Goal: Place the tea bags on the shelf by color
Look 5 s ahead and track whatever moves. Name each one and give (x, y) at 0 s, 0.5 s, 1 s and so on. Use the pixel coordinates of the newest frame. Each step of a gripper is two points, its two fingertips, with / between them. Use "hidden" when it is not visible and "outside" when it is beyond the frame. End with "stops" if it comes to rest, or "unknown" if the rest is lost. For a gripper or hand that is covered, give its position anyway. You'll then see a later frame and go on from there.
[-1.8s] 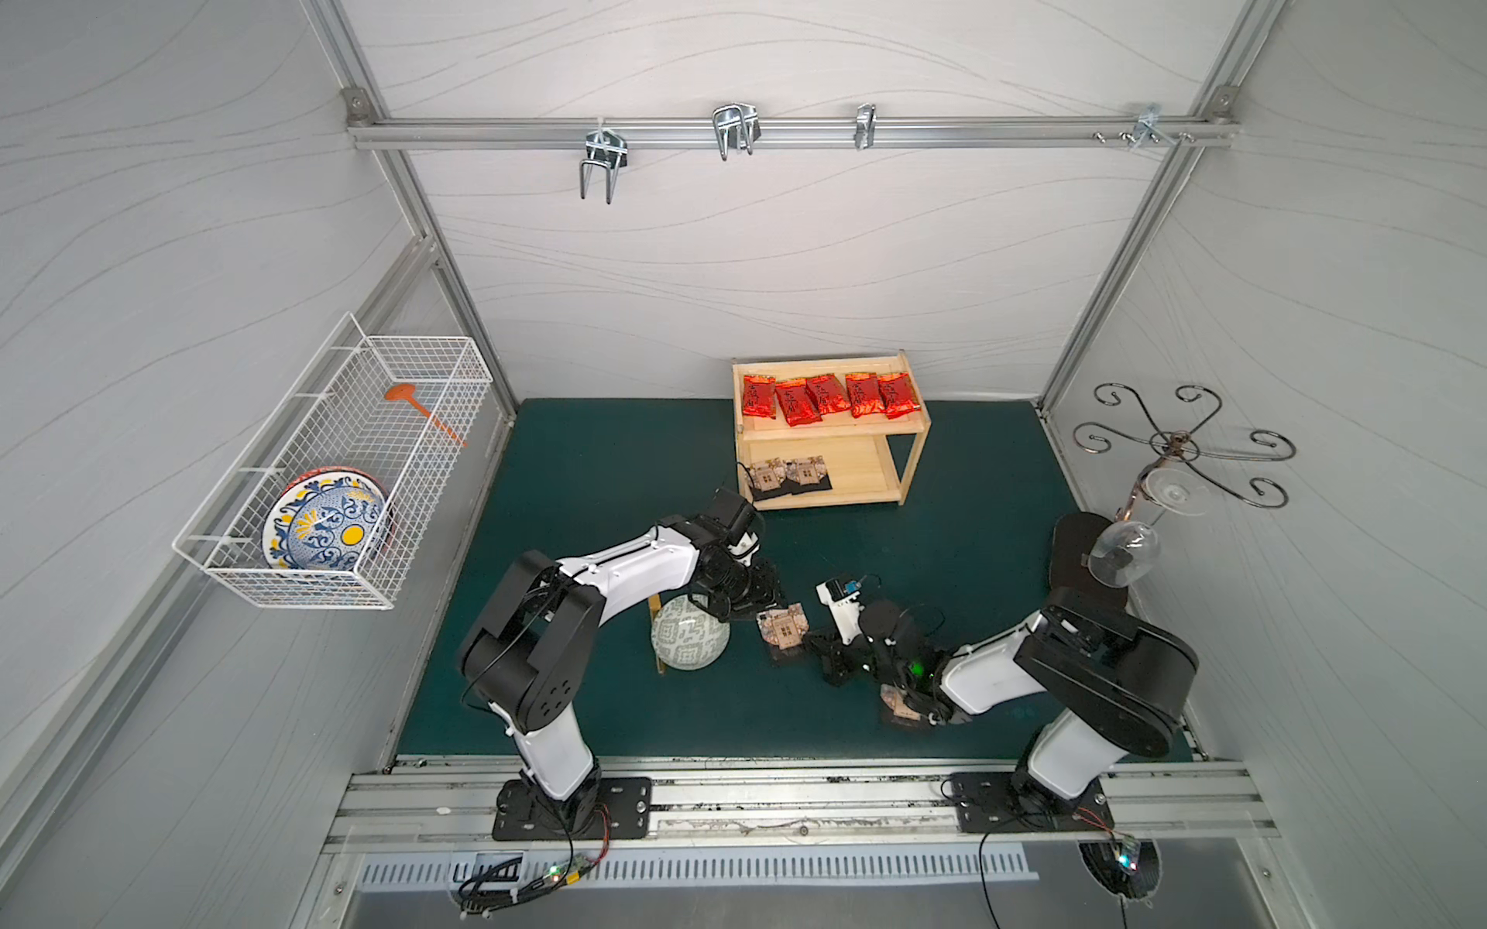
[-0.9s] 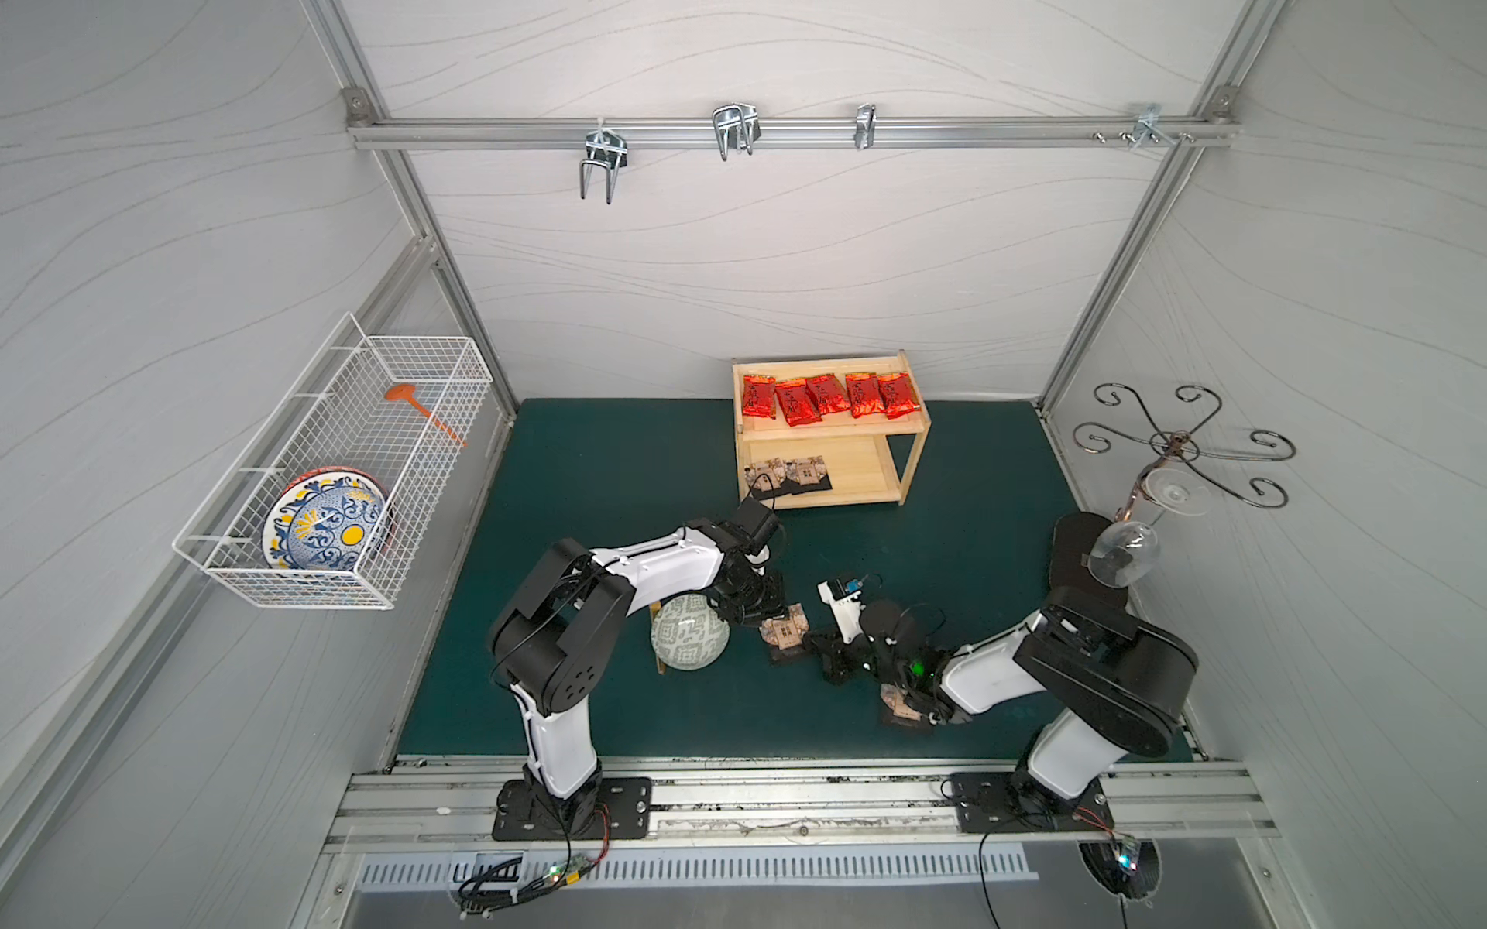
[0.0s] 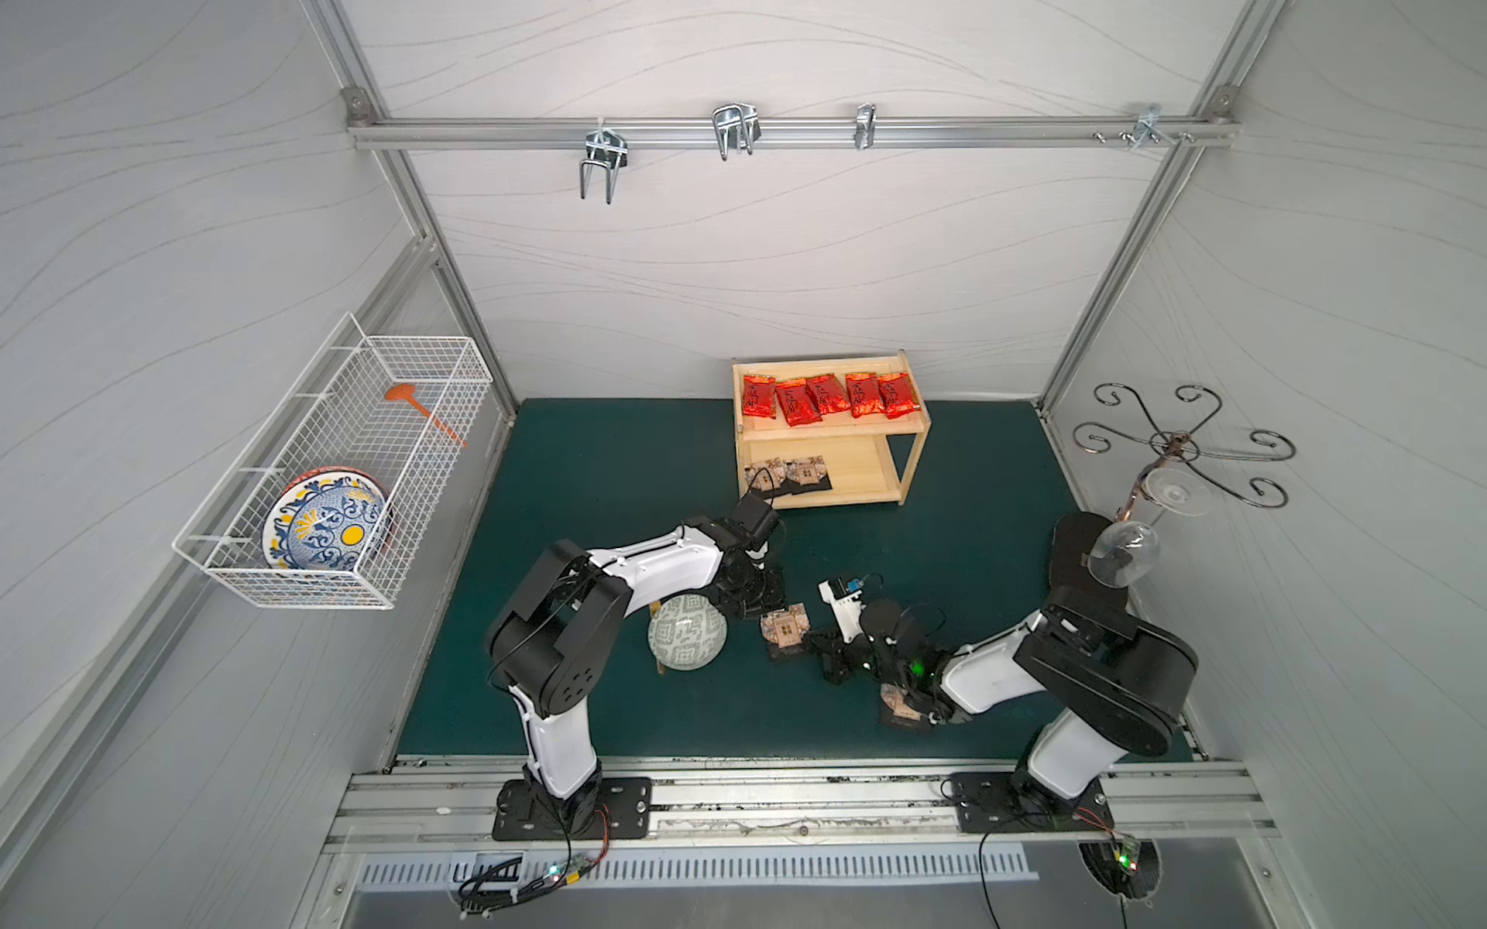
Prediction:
beige and black tea bag: (785, 629) (785, 629) (785, 629) (791, 624) (794, 623) (811, 565) (817, 541) (817, 541) (815, 541) (826, 533) (853, 511)
left gripper: (760, 618)/(783, 606) (769, 620)/(790, 611) (760, 622)/(778, 613) (775, 617)/(787, 613) (778, 616)/(786, 611) (793, 565)/(796, 561) (799, 545)/(801, 541) (801, 544)/(803, 540) (798, 546)/(801, 540) (788, 547)/(795, 536) (764, 550)/(783, 530)
right gripper: (804, 646)/(811, 634) (804, 646)/(811, 634) (804, 643)/(811, 632) (805, 641)/(815, 629) (816, 635)/(827, 620) (840, 602)/(852, 584) (835, 572)/(848, 556) (825, 561)/(838, 548) (823, 561)/(833, 552) (835, 553)/(842, 549) (862, 532)/(869, 527)

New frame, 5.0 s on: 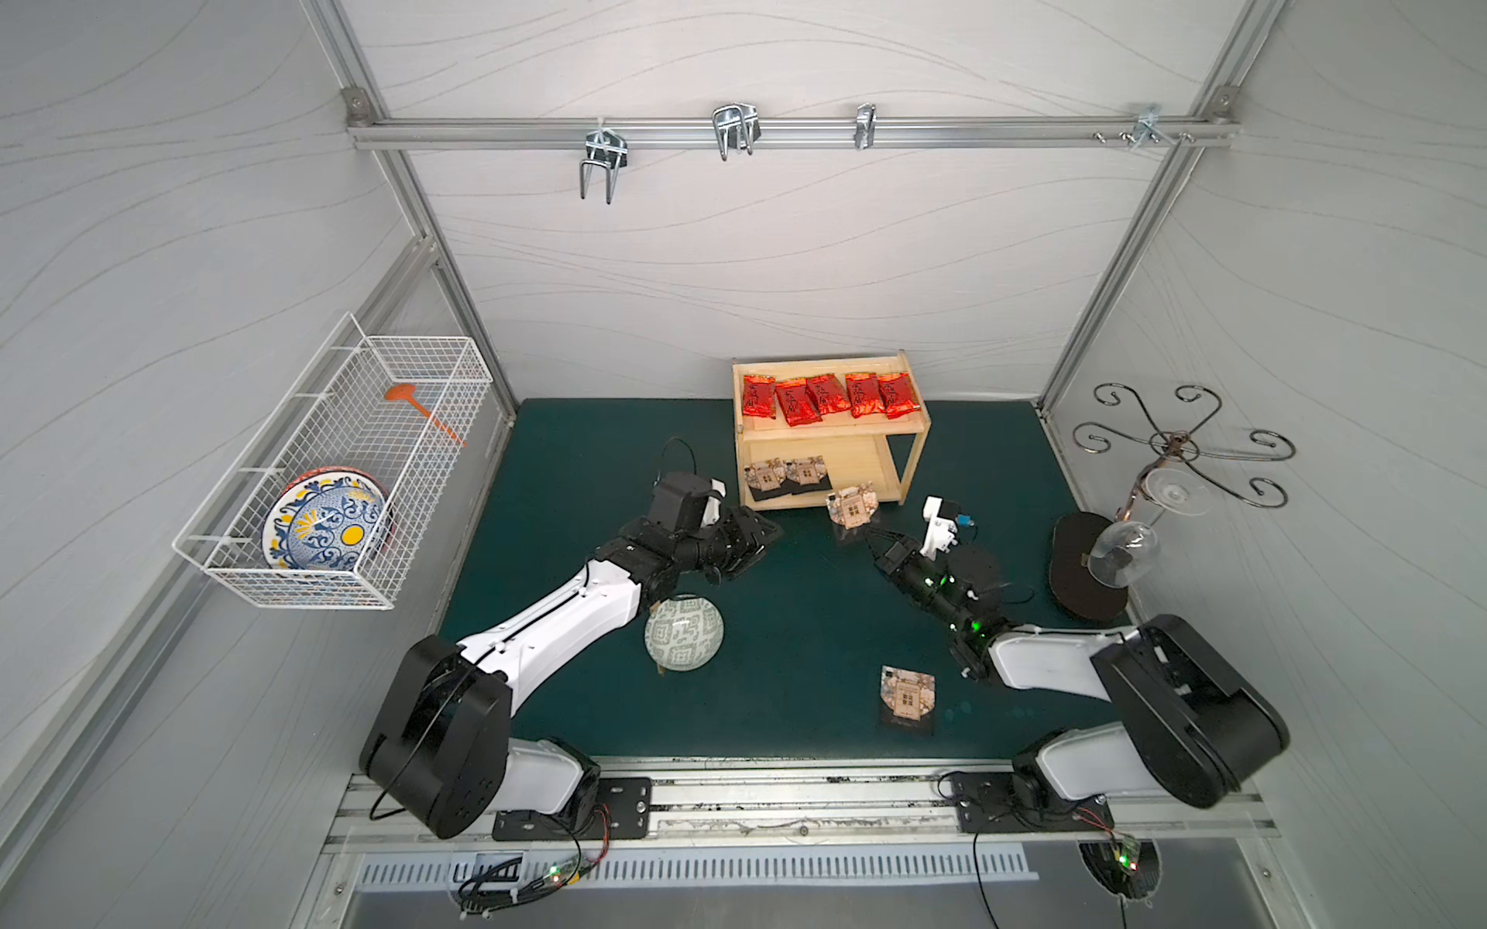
beige and black tea bag: (853, 511) (846, 474) (839, 458) (846, 472) (862, 480) (849, 464) stops
left gripper: (764, 550)/(783, 530) (742, 558)/(758, 537) (736, 559)/(750, 541) (732, 550)/(748, 532) (732, 523)/(752, 506) (725, 537)/(743, 519) (725, 549)/(743, 530) stops
right gripper: (862, 532)/(869, 527) (855, 499)/(862, 494) (846, 481)/(853, 477) (854, 494)/(861, 490) (874, 499)/(881, 494) (861, 485)/(868, 481) (847, 477)/(854, 472) stops

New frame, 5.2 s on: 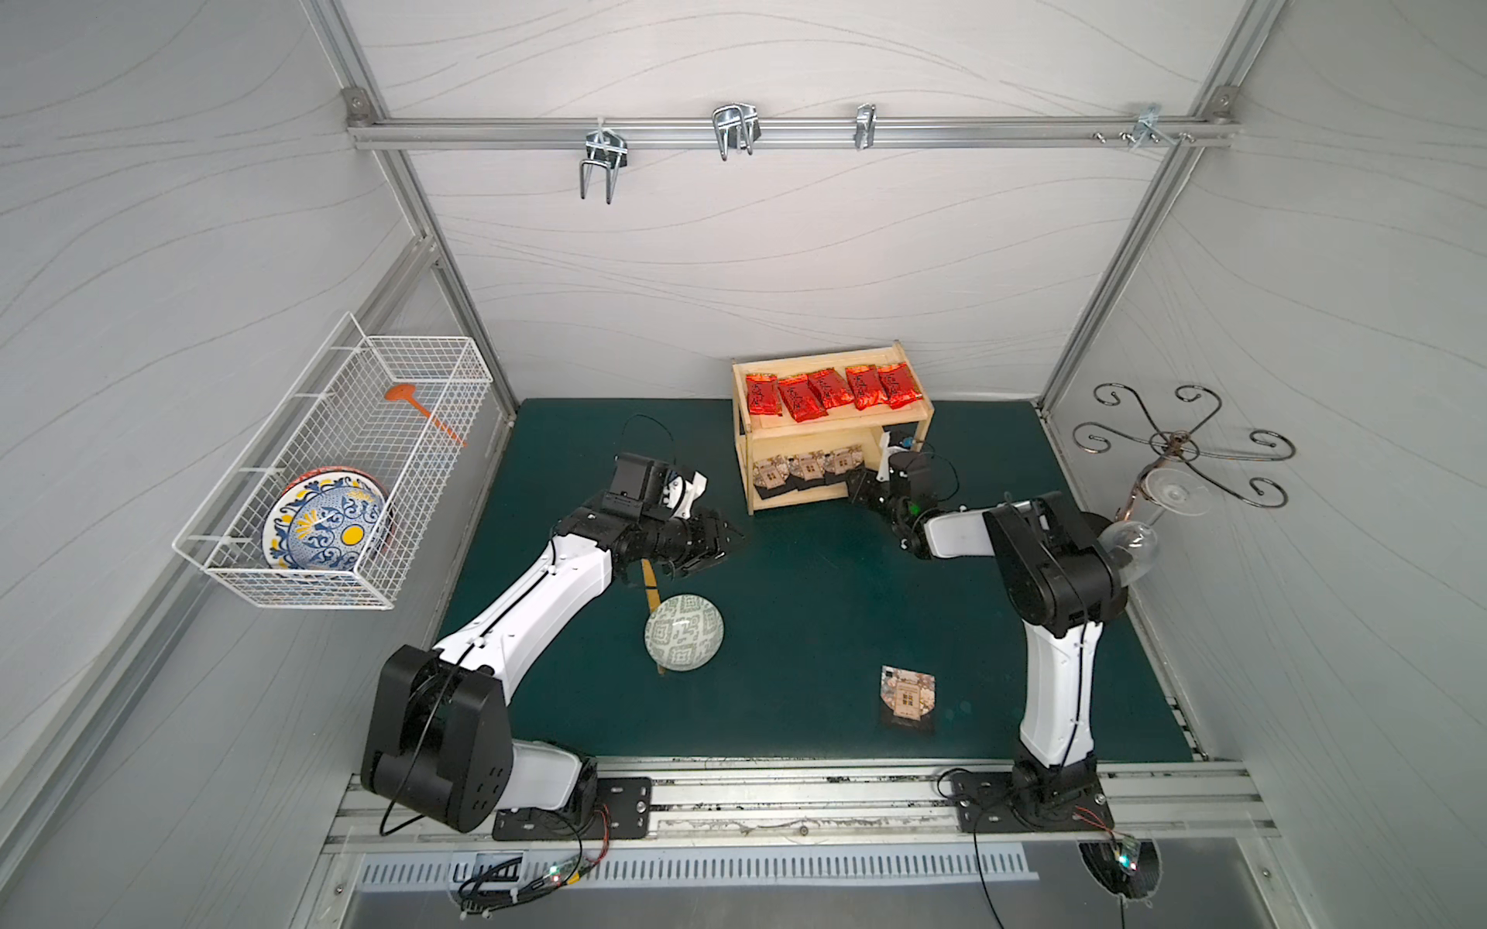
beige and black tea bag: (906, 697) (906, 697) (906, 697) (906, 697) (906, 697) (906, 697) (907, 697) (908, 698) (908, 699) (888, 631) (864, 539)
left gripper: (723, 553)/(741, 536) (723, 553)/(741, 536) (759, 590)/(780, 574) (817, 641)/(841, 627) (853, 667)/(879, 657) (866, 676)/(889, 669) (880, 681)/(897, 674) (885, 682)/(898, 676) (890, 683)/(899, 678) (871, 624)/(878, 618) (846, 543)/(848, 536)
right gripper: (846, 485)/(857, 471) (848, 481)/(860, 467) (875, 562)/(888, 544) (913, 650)/(924, 633) (929, 688)/(939, 671) (930, 694)/(939, 677) (927, 694)/(936, 678) (926, 693)/(936, 677) (926, 691)/(937, 674) (911, 644)/(922, 625) (885, 581)/(899, 562)

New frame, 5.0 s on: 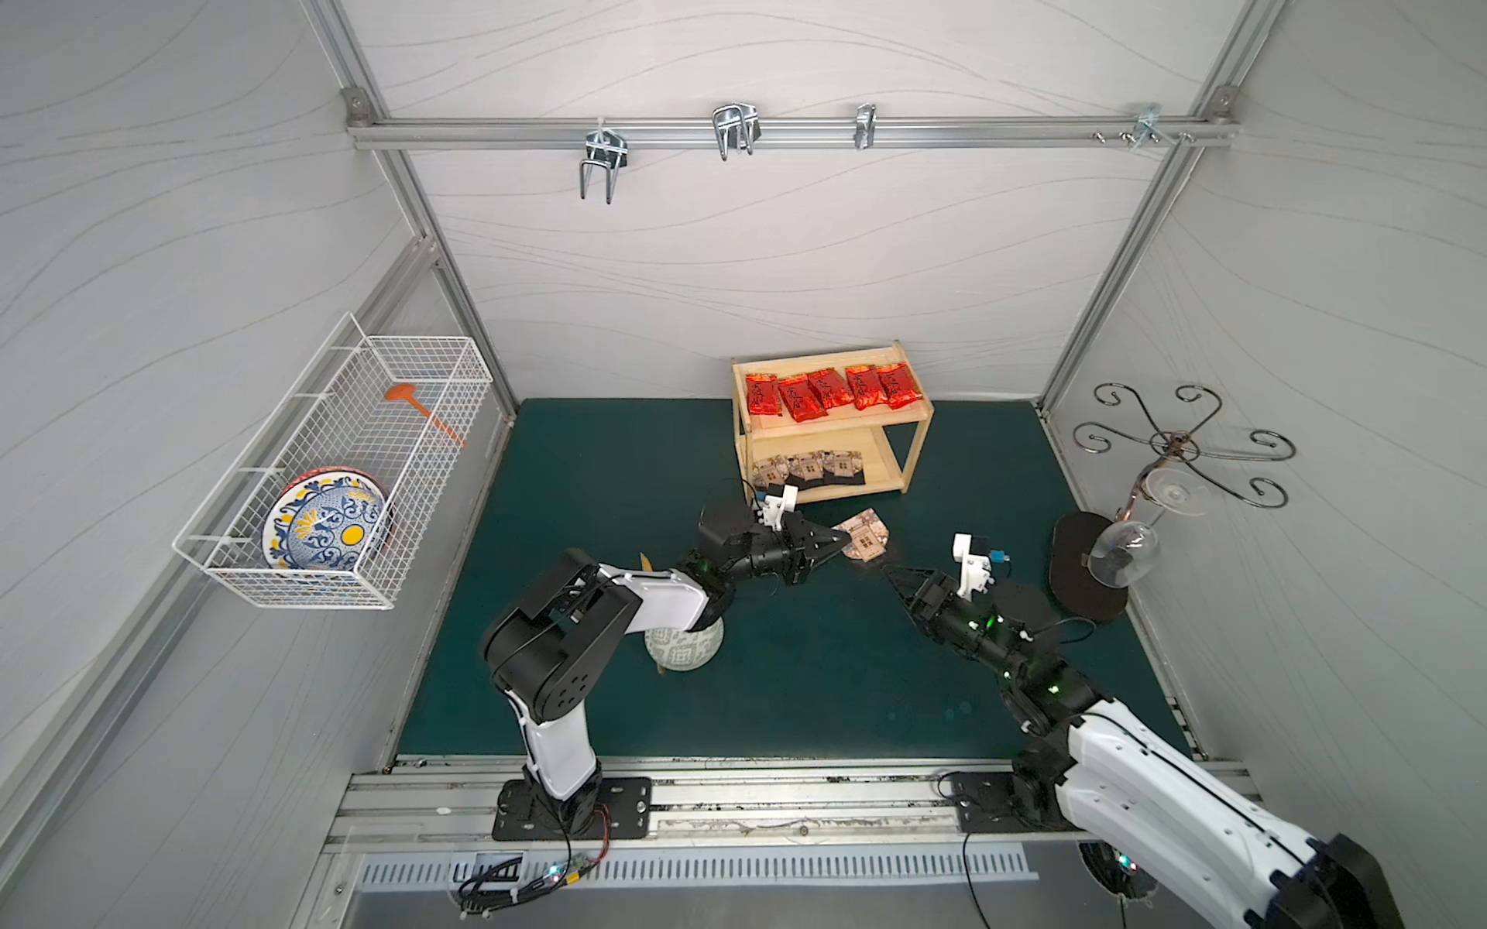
beige and black tea bag: (864, 539) (858, 526) (860, 523) (865, 509) (874, 469) stops
left gripper: (846, 543)/(848, 536) (840, 533)/(842, 526) (840, 533)/(841, 522) (825, 551)/(828, 530) (785, 581)/(804, 557) (776, 590)/(797, 567) (776, 588)/(797, 564) (776, 588)/(797, 564) (774, 588)/(795, 564) (765, 584)/(784, 560) (756, 580)/(772, 555)
right gripper: (885, 581)/(899, 562) (877, 560)/(894, 543) (874, 549)/(887, 537) (881, 532)/(888, 525) (888, 490)/(895, 485) (883, 476)/(890, 471) (883, 478)/(890, 474) (883, 476)/(892, 469) (881, 481)/(899, 469) (870, 488)/(889, 476) (860, 496)/(878, 483)

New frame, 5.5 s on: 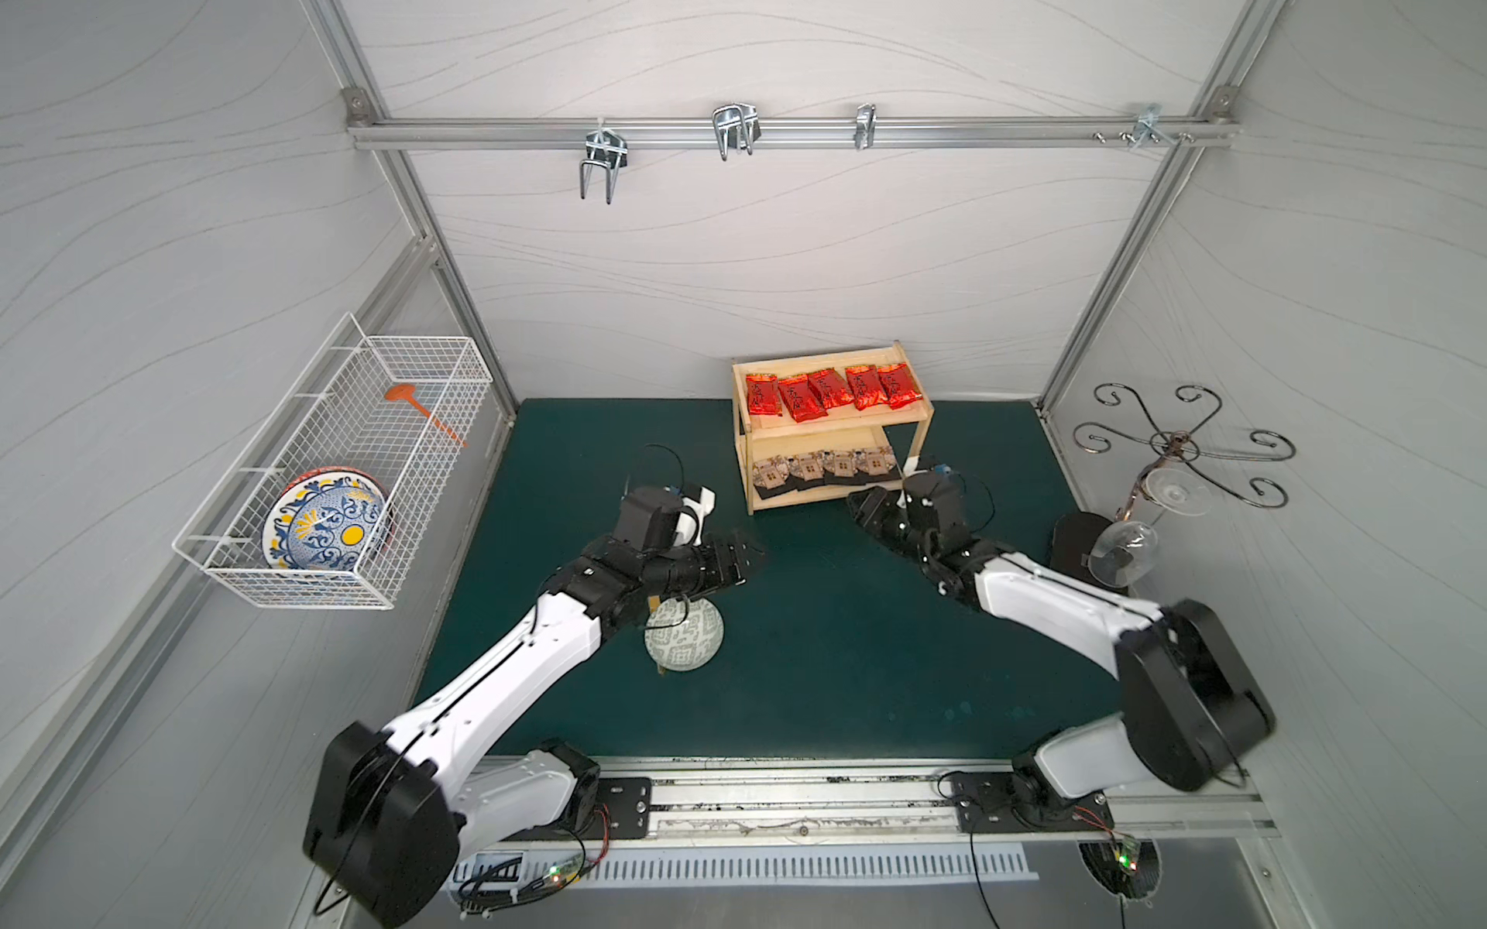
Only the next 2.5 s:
left gripper: (746, 576)/(760, 550) (653, 589)/(659, 563) (634, 574)/(639, 556) (633, 565)/(637, 546) (627, 557)/(630, 536) (627, 557)/(630, 536)
right gripper: (848, 504)/(867, 490) (935, 552)/(941, 527) (947, 564)/(952, 543) (943, 552)/(950, 529) stops

